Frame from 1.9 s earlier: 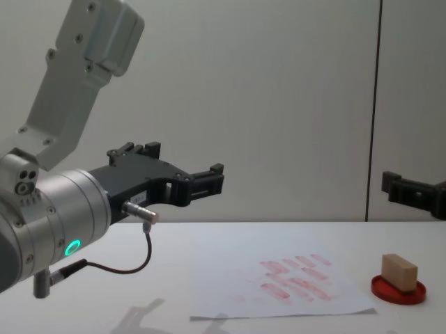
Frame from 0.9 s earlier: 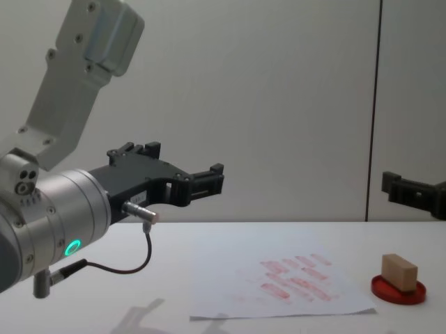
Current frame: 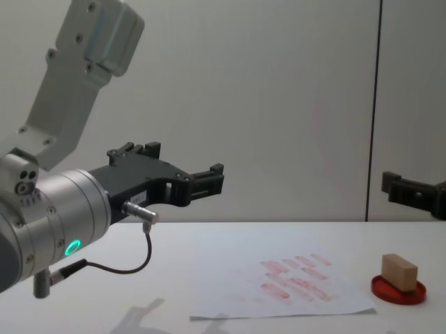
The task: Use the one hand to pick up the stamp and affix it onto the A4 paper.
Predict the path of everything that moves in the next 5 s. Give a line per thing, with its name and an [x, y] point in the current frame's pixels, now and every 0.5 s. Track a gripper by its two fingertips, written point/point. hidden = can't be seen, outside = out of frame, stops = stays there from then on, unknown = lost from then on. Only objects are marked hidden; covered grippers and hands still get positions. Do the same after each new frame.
wooden stamp: [399, 273] [399, 273] [399, 273] [399, 273] [399, 273] [399, 273] [399, 273] [399, 274] [398, 276] [392, 271] [371, 224]
right gripper: [385, 182]/[441, 189] [388, 183]/[442, 191] [397, 197]/[445, 202] [391, 219]/[438, 220] [382, 237]/[429, 235] [377, 249]/[421, 246] [381, 259]/[409, 256] [384, 265]/[402, 262] [384, 267]/[400, 264] [377, 261]/[394, 259] [357, 214]/[374, 211]

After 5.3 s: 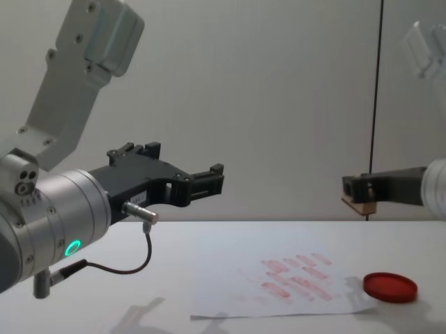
wooden stamp: [359, 196] [332, 223] [311, 251] [300, 267] [301, 271] [303, 272] [302, 265] [294, 223] [313, 160] [368, 169] [393, 213]
round red ink pad: [390, 287] [390, 287] [390, 287] [390, 289] [390, 294] [392, 296] [391, 289] [390, 284] [389, 286] stops
right gripper: [346, 186]/[362, 183] [319, 215]/[335, 212] [297, 244]/[314, 240] [286, 258]/[304, 255] [288, 263]/[304, 260] [291, 265]/[307, 262] [289, 260]/[306, 256] [281, 218]/[298, 215] [301, 153]/[318, 151] [354, 161]/[371, 159] [380, 205]/[397, 202]

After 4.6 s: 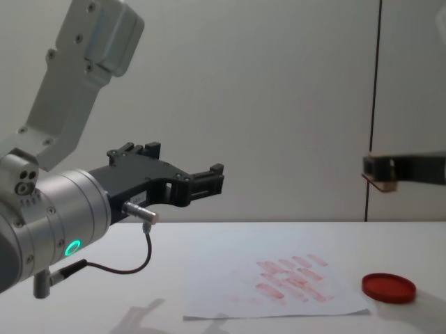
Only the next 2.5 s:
wooden stamp: [380, 174] [397, 223] [400, 259] [399, 270] stops
right gripper: [366, 166]/[383, 164] [383, 215]/[400, 212] [385, 246]/[403, 244] [373, 249]/[407, 246] [375, 220]/[422, 218] [384, 188]/[437, 186]

